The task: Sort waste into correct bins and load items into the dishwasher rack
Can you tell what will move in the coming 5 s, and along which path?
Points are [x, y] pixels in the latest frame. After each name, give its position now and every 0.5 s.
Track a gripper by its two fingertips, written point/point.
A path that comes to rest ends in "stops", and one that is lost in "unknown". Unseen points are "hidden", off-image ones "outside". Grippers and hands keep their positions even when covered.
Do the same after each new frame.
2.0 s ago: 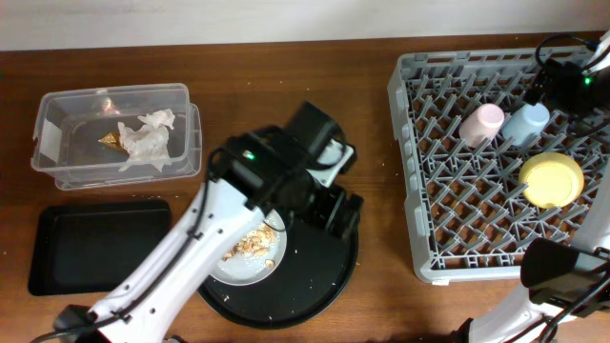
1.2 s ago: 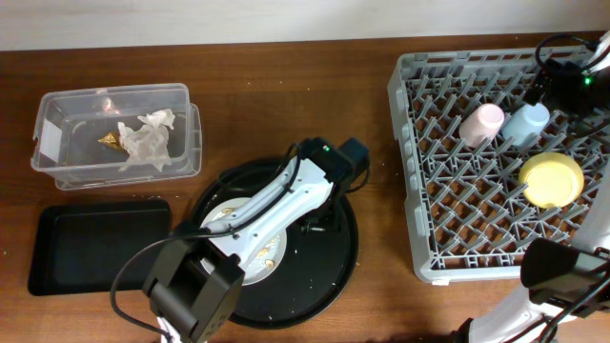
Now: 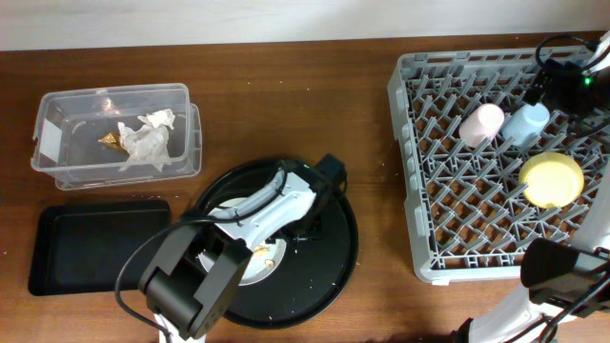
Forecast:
white plate: [243, 242] [243, 242] [243, 242] [243, 242] [242, 240] [238, 235] [234, 227] [199, 211] [148, 202] [121, 200] [113, 204]
food scraps: [246, 238] [246, 238] [246, 238] [246, 238] [244, 236] [240, 231] [236, 222] [201, 208] [151, 205] [123, 213] [113, 221]
robot's left gripper: [275, 241]/[306, 240] [281, 241]/[299, 241] [281, 243]/[293, 243] [287, 242]/[287, 242] [284, 243]/[284, 243] [279, 242]/[279, 242] [276, 230]/[276, 230] [251, 191]/[251, 191] [188, 169]/[188, 169] [154, 159]/[154, 159] [136, 162]/[136, 162]

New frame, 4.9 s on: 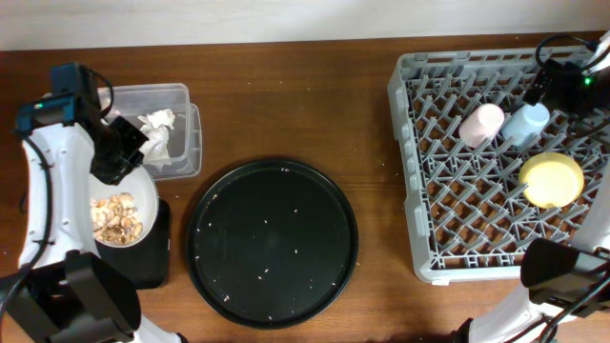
white plate: [113, 202] [109, 208] [100, 209] [100, 210] [99, 210] [98, 210] [96, 208] [96, 201] [114, 214] [147, 232] [213, 228]
food scraps: [113, 218] [109, 230] [100, 236] [94, 254] stops
robot's left gripper: [140, 162]/[140, 162] [123, 169]/[123, 169] [100, 170]/[100, 170] [95, 172]/[95, 172] [82, 176]/[82, 176] [74, 175]/[74, 175] [76, 172]/[76, 172] [81, 172]/[81, 172] [95, 179]/[95, 179] [152, 189]/[152, 189] [255, 208]/[255, 208]

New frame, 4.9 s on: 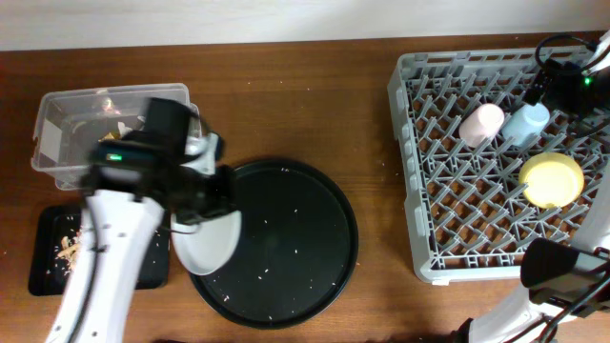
white plate: [206, 232] [242, 216] [241, 221] stops
robot's left gripper: [239, 204]/[239, 204] [286, 209]/[286, 209] [283, 218]/[283, 218] [271, 222]/[295, 222] [266, 205]/[313, 204] [263, 207]/[311, 207] [206, 158]/[260, 147] [52, 197]/[96, 156] [23, 217]/[62, 170] stops
robot's right gripper: [525, 100]/[575, 126] [525, 100]/[576, 126] [525, 100]/[576, 126] [525, 100]/[576, 126] [525, 100]/[576, 126] [525, 100]/[576, 126] [525, 100]/[576, 126] [525, 100]/[576, 127] [516, 96]/[564, 124] [394, 108]/[437, 117] [279, 181]/[317, 166]

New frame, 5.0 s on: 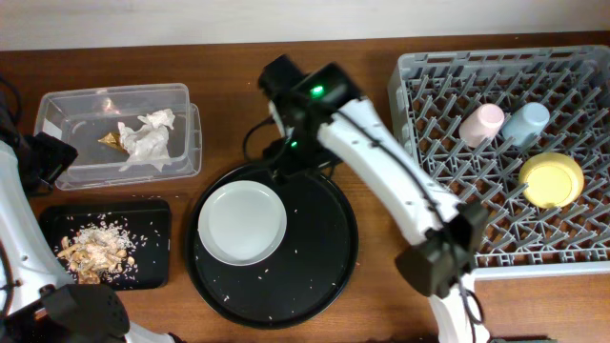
white plate: [242, 223] [242, 223] [242, 223] [242, 223] [254, 188] [412, 70] [451, 75] [441, 83] stops
robot's right gripper: [279, 181]/[317, 166] [261, 210]/[290, 195] [260, 209]/[282, 199] [273, 212]/[282, 209] [295, 170]/[295, 170] [464, 78]/[464, 78] [500, 78]/[500, 78] [465, 87]/[470, 87] [438, 74]/[475, 77] [495, 57]/[515, 72] [496, 75]/[496, 75]

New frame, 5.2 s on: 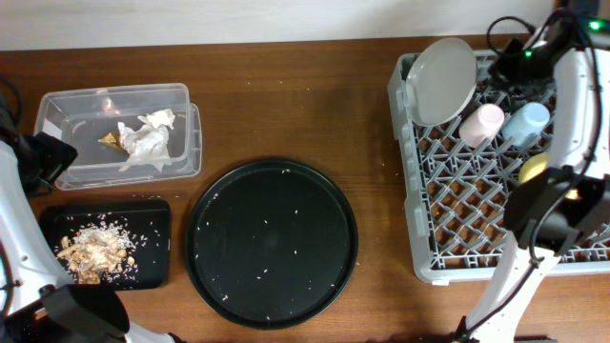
white plate: [441, 82] [435, 71] [434, 78] [433, 85] [432, 91] stops
robot's right gripper: [487, 81]/[487, 81] [458, 76]/[459, 76] [469, 60]/[469, 61] [503, 112]/[504, 112] [445, 230]/[497, 239] [440, 240]/[492, 250] [411, 235]/[459, 219] [405, 248]/[451, 229] [412, 221]/[461, 207] [415, 209]/[462, 200] [425, 209]/[474, 205]

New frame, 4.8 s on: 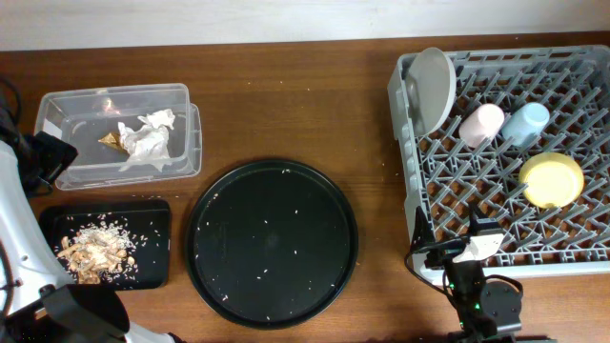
robot's left gripper: [25, 215]/[63, 169] [25, 215]/[63, 169] [25, 215]/[63, 169] [25, 215]/[63, 169] [27, 223]/[67, 176] [65, 219]/[108, 176] [139, 213]/[184, 194] [146, 220]/[194, 209] [160, 214]/[209, 212] [154, 220]/[204, 216] [148, 221]/[200, 216]
robot's right gripper: [421, 208]/[469, 203] [429, 209]/[479, 205] stops

